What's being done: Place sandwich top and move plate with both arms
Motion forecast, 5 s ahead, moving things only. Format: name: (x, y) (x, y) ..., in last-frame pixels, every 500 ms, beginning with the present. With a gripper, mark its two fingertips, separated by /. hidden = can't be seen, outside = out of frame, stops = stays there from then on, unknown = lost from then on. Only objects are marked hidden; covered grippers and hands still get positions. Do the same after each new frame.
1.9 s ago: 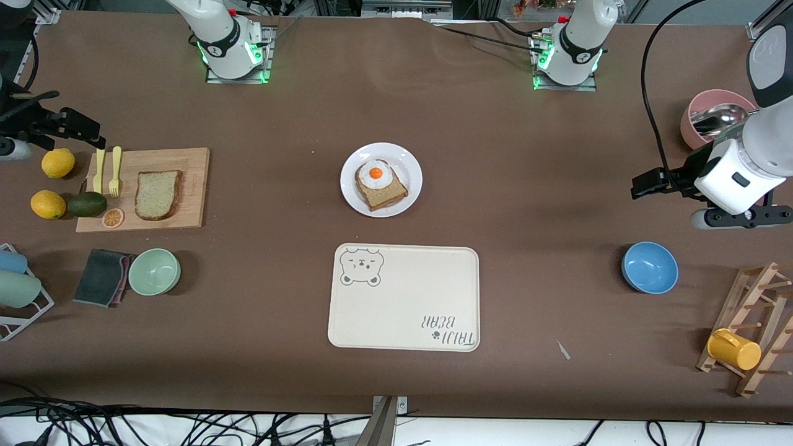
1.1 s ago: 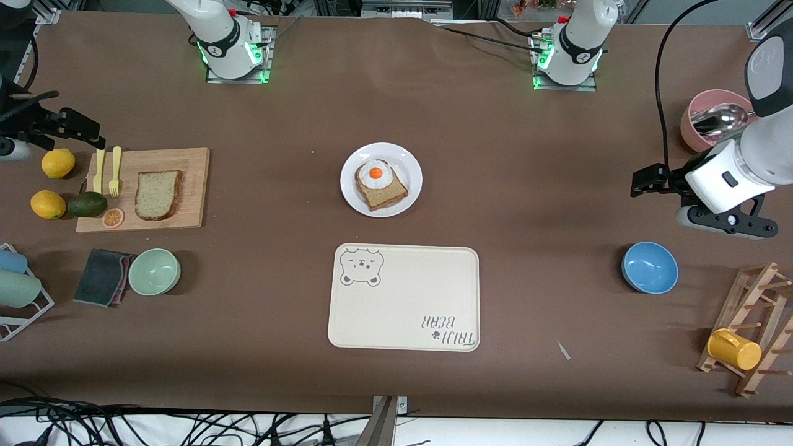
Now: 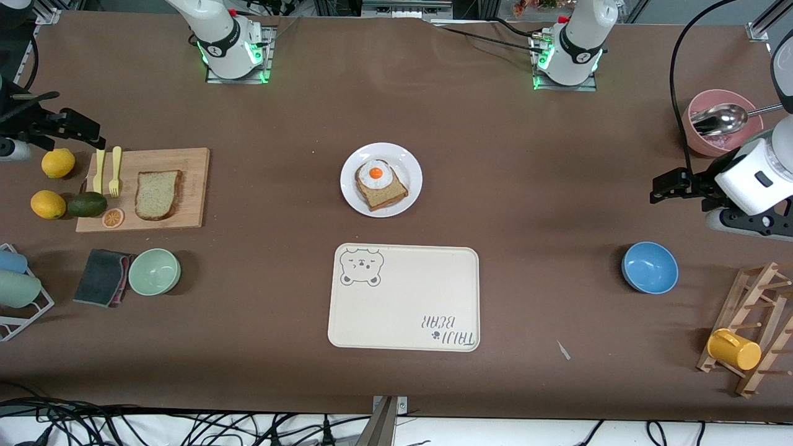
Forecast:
robot's right gripper: (55, 147)/(102, 146) (58, 149)/(104, 148) (64, 154)/(111, 153) (120, 189)/(163, 185) (152, 205)/(191, 204) (152, 198)/(185, 198) (159, 193)/(182, 193) (167, 192)/(173, 193) (163, 196)/(165, 196) (191, 199)/(193, 199) (272, 189)/(275, 189)

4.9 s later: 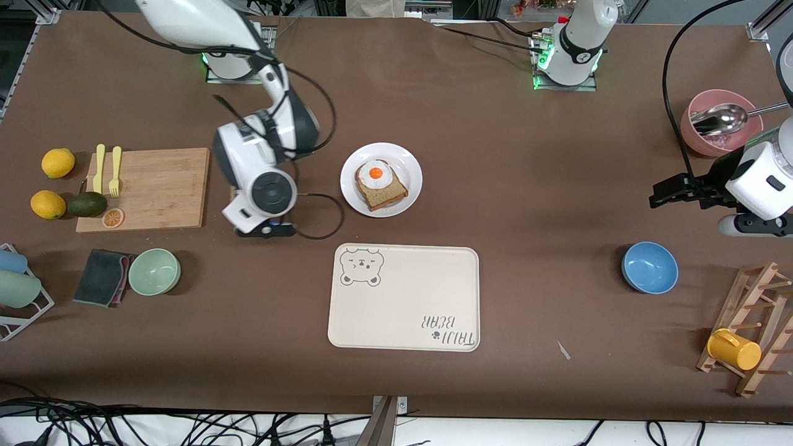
robot's left gripper: (652, 203)/(699, 204) (653, 203)/(699, 204) (653, 203)/(700, 204) (653, 203)/(700, 204) (654, 203)/(700, 204) (655, 203)/(702, 204) (652, 209)/(697, 208) (614, 225)/(653, 224) (587, 216)/(625, 218) (542, 209)/(577, 213) (496, 203)/(526, 205)
robot's right gripper: (258, 193)/(260, 193) (342, 167)/(344, 168) (384, 161)/(386, 161) (381, 169)/(395, 172) (333, 186)/(370, 190) (246, 206)/(288, 207) (147, 192)/(191, 192) (87, 171)/(129, 175) (81, 151)/(128, 154) stops

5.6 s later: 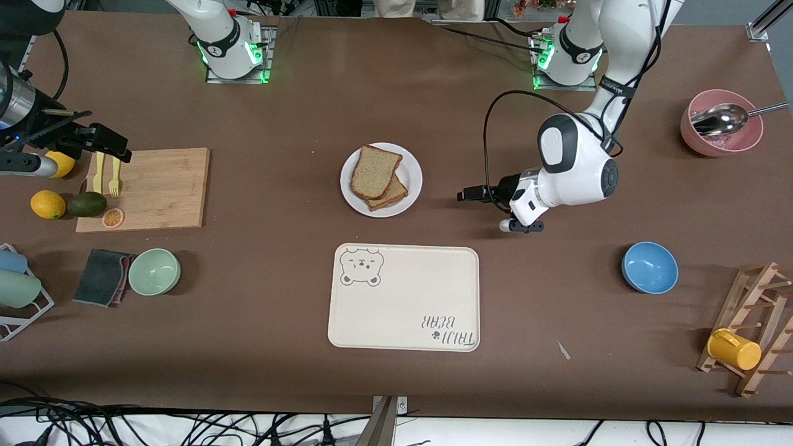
robot's left gripper: (457, 197)/(480, 199) (428, 188)/(445, 192) (421, 185)/(437, 191) (415, 177)/(430, 186) (409, 173)/(424, 182) (402, 170)/(414, 177) (401, 170)/(412, 176) stops

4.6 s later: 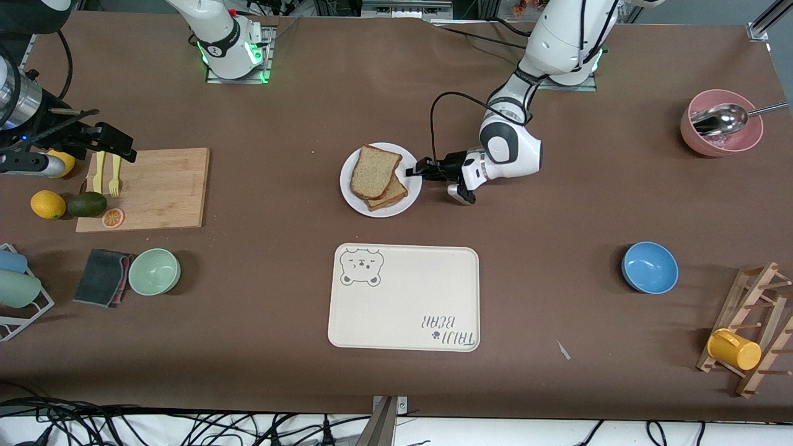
plain bread slice: (375, 171) (375, 171) (374, 171) (374, 171) (374, 173) (375, 182) (375, 204) (383, 246) (388, 271) (389, 277) (389, 284)
white round plate: (380, 180) (380, 180) (380, 180) (380, 180) (380, 182) (380, 190) (382, 211) (389, 250) (394, 274) (395, 280) (396, 286)
toasted bread slice: (382, 186) (382, 186) (380, 186) (380, 186) (381, 188) (382, 197) (383, 219) (392, 260) (398, 283) (399, 290) (400, 296)
robot's left gripper: (405, 173)/(407, 174) (405, 173)/(407, 174) (406, 174)/(407, 174) (406, 174)/(407, 174) (407, 175)/(407, 175) (407, 182)/(407, 182) (407, 200)/(408, 200) (412, 235)/(412, 235) (421, 261)/(422, 261) (419, 268)/(419, 268) (419, 269)/(419, 269)

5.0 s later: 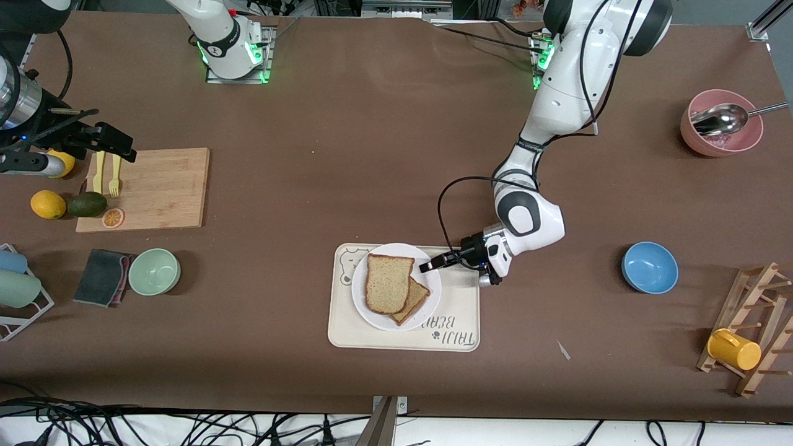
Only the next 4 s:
robot's left gripper: (419, 269)/(419, 269) (417, 271)/(422, 271) (431, 275)/(439, 275) (449, 263)/(461, 264) (465, 242)/(483, 245) (501, 222)/(524, 229) (541, 196)/(571, 204) (594, 183)/(634, 191) (623, 177)/(669, 185)

